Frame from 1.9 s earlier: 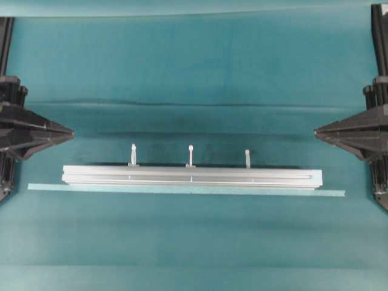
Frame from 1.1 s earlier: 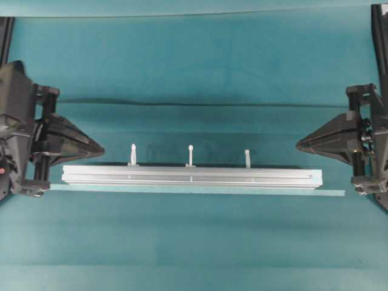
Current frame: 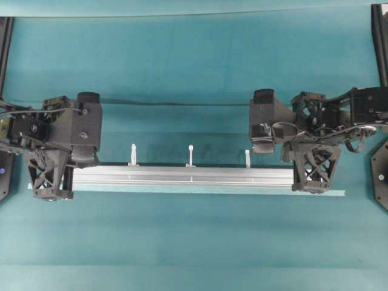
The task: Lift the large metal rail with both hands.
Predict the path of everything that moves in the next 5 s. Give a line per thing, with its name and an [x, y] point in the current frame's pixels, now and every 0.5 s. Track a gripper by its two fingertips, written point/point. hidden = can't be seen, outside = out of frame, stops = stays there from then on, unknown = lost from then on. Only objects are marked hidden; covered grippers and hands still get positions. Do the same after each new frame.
large silver metal rail: [192, 176] [192, 176] [192, 176] [192, 176] [192, 176] [192, 176] [192, 176] [191, 175] [189, 173] [188, 171] [194, 163]
left gripper: [99, 164]/[99, 162] [99, 180]/[99, 156] [104, 188]/[104, 156] [113, 192]/[113, 161] [115, 190]/[115, 163] [116, 187]/[116, 165] [117, 184]/[117, 167] [113, 183]/[113, 166] [108, 182]/[108, 164] [104, 182]/[104, 162] [100, 174]/[100, 152]
right gripper: [281, 159]/[281, 156] [283, 181]/[283, 157] [279, 191]/[279, 159] [272, 195]/[272, 163] [270, 193]/[270, 165] [269, 190]/[269, 168] [268, 187]/[269, 170] [270, 185]/[271, 167] [272, 183]/[273, 165] [275, 182]/[275, 162] [292, 177]/[293, 156]

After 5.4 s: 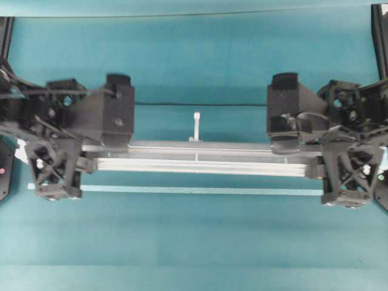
large silver metal rail: [198, 158] [204, 149] [202, 135] [203, 141] [204, 147] [205, 153] [198, 159] [194, 167] [192, 172] [190, 174] [191, 176]
left gripper: [96, 168]/[98, 144] [87, 156]/[89, 129] [75, 147]/[77, 115] [84, 152]/[86, 123] [93, 156]/[95, 131] [102, 161]/[104, 138] [109, 167]/[110, 146] [114, 174]/[115, 155] [116, 180]/[117, 162] [117, 182]/[117, 165] [119, 183]/[119, 166]
right gripper: [306, 174]/[307, 150] [320, 172]/[322, 145] [336, 162]/[338, 130] [325, 166]/[327, 137] [315, 170]/[317, 143] [305, 173]/[306, 150] [286, 176]/[288, 155] [274, 179]/[275, 161] [268, 183]/[269, 165] [264, 185]/[266, 168] [264, 186]/[265, 169]

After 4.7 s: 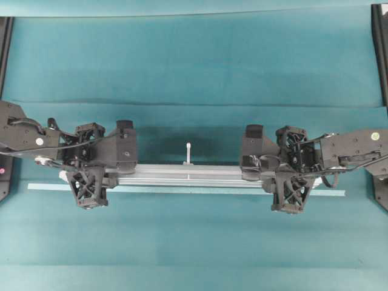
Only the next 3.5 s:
left gripper: [117, 183]/[117, 166] [119, 183]/[119, 167] [120, 183]/[120, 167] [120, 184]/[120, 167] [120, 184]/[120, 168] [120, 184]/[120, 168] [118, 192]/[117, 162] [116, 189]/[115, 156]
right gripper: [263, 186]/[264, 169] [264, 187]/[266, 170] [264, 187]/[265, 170] [264, 187]/[265, 170] [264, 187]/[265, 170] [264, 187]/[265, 170] [266, 193]/[267, 163] [264, 183]/[267, 150]

